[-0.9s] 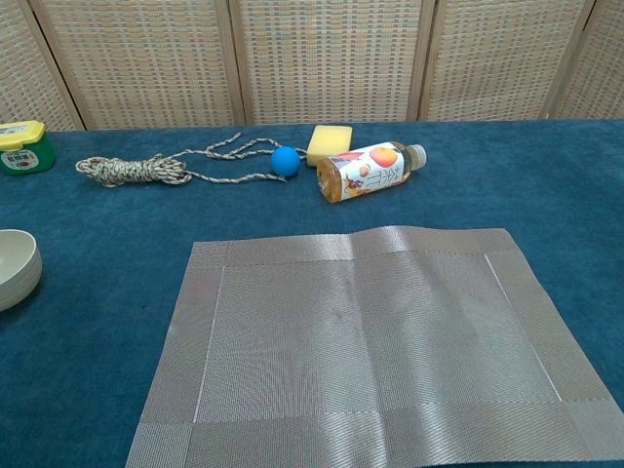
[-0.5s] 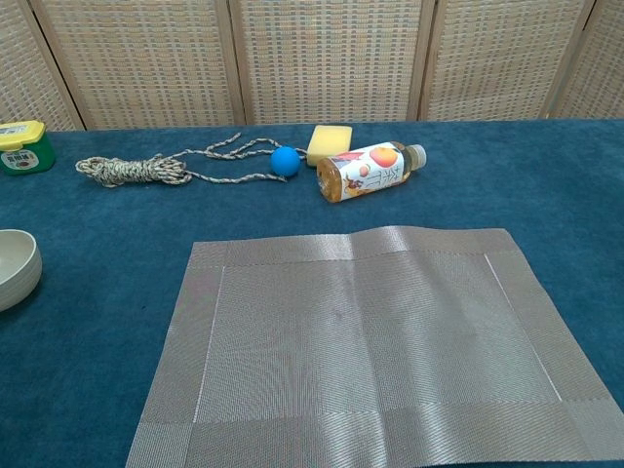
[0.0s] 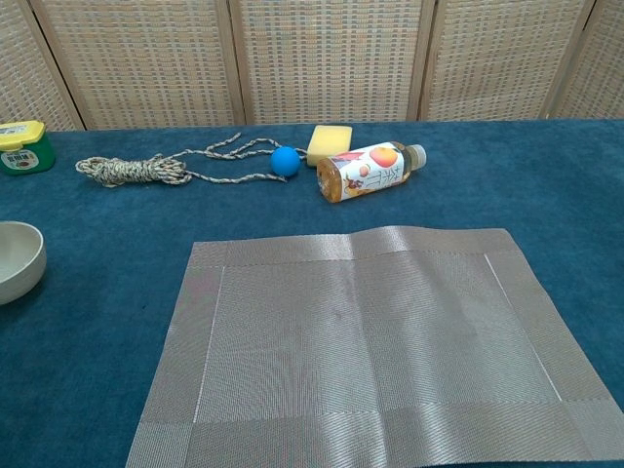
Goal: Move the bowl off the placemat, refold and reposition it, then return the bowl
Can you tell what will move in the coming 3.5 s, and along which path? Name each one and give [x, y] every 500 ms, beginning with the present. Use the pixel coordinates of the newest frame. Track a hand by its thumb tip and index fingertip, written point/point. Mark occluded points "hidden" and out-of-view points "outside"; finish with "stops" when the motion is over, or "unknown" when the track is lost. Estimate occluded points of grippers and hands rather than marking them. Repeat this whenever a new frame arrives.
beige bowl: [0, 263] [7, 249] [89, 209] [260, 223] [351, 268] [362, 287] [357, 291] [357, 291]
silver five-fingered robot hand: outside outside [90, 244]/[86, 228] [225, 263]/[226, 250] [310, 302]/[315, 291] [313, 317]/[332, 292] [252, 303]/[316, 214] [125, 230]/[170, 116]

